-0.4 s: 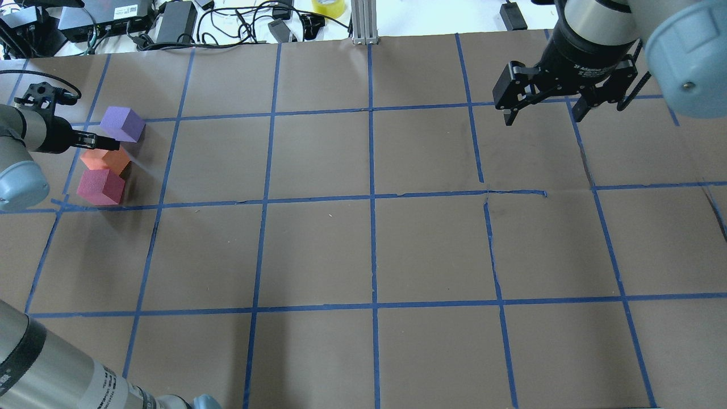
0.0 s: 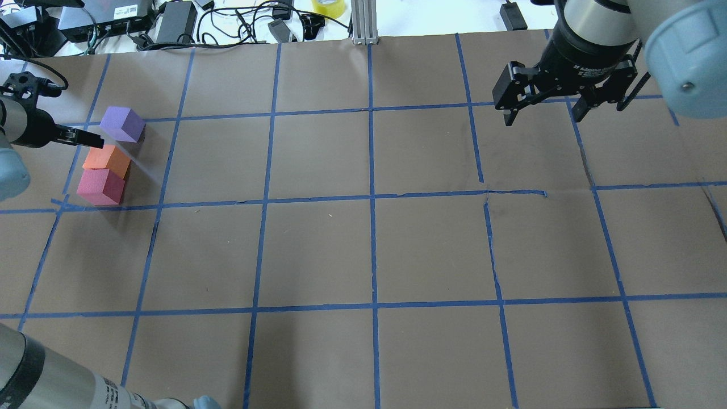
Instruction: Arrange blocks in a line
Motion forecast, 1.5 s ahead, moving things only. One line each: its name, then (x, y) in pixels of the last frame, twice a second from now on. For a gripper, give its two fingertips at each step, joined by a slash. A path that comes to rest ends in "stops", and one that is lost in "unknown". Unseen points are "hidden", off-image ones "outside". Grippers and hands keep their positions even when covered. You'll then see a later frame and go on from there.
robot's left gripper: (66, 138)/(102, 143) (43, 120)/(87, 127) (119, 118)/(174, 119) (113, 137)/(178, 140)

